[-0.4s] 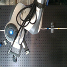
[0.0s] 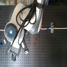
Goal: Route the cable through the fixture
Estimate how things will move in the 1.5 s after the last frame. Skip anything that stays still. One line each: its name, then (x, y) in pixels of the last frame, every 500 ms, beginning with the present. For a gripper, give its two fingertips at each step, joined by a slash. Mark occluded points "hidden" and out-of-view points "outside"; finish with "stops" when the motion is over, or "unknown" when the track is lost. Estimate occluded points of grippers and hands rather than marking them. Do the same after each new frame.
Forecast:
white cable with colored bands: (33, 28) (33, 27) (33, 27) (33, 26)
robot's right gripper: (23, 33)/(23, 32) (21, 31)/(21, 31) (21, 30)/(22, 30) (19, 28)/(19, 28)

